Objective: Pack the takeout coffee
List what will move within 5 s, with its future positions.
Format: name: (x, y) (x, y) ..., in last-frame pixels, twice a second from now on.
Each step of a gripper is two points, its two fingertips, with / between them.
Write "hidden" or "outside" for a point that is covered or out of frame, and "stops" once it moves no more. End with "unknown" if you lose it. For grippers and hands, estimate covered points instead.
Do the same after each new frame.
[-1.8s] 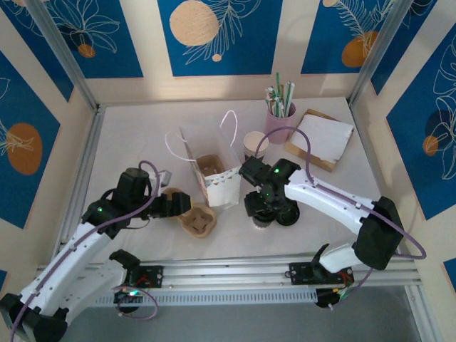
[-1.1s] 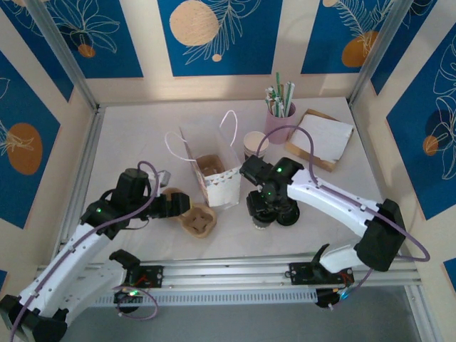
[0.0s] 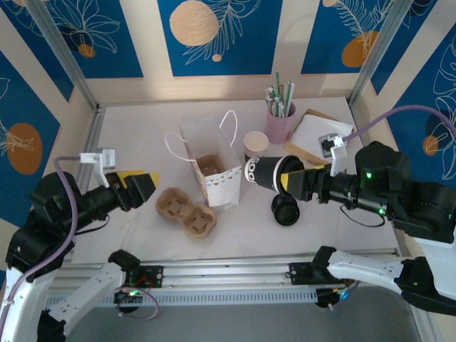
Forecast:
black lidded coffee cup: (274, 174) (235, 145) (217, 138) (219, 146) (217, 150) (215, 153) (215, 157) (214, 160) (215, 162) (219, 163) (221, 164)
robot's left gripper: (145, 172)/(159, 173) (149, 149)/(167, 152) (168, 125)/(182, 130) (164, 115)/(173, 116) (165, 129)/(174, 131) (163, 138)/(172, 139) (159, 141)/(168, 142) (161, 149)/(170, 149) (169, 157)/(173, 156) (173, 154)/(175, 154) (176, 156)/(179, 156)
robot's right gripper: (284, 177)/(299, 172) (242, 148)/(260, 141) (216, 138)/(236, 132) (214, 146)/(233, 139) (211, 148)/(229, 141) (208, 150)/(226, 142) (208, 157)/(225, 149) (207, 161)/(224, 153) (208, 164)/(225, 156) (213, 168)/(229, 162) (214, 173)/(231, 168)

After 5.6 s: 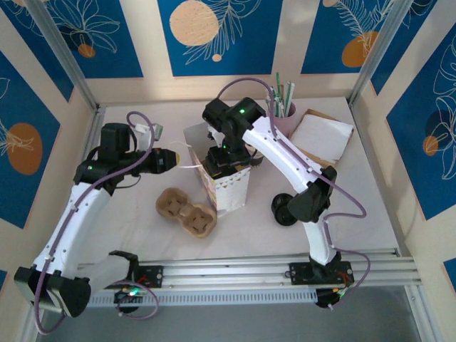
robot's right gripper: (216, 174)/(233, 168) (218, 174)/(235, 168) (221, 172)/(238, 166) (221, 171)/(238, 165) (222, 169)/(239, 162) (222, 167)/(239, 160) (222, 166)/(239, 158) (222, 165)/(239, 158) (222, 168)/(239, 160) stops

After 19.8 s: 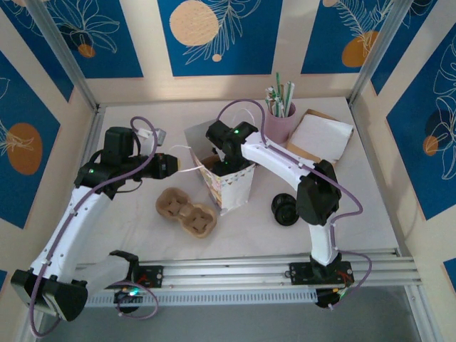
robot's right gripper: (222, 183)/(237, 177) (222, 183)/(237, 177) (221, 183)/(237, 177) (220, 185)/(239, 176) (219, 185)/(240, 176) (217, 182)/(239, 172) (217, 180)/(239, 170) (217, 177)/(240, 168) (216, 174)/(240, 164) (216, 170)/(240, 160) (215, 168)/(239, 158)

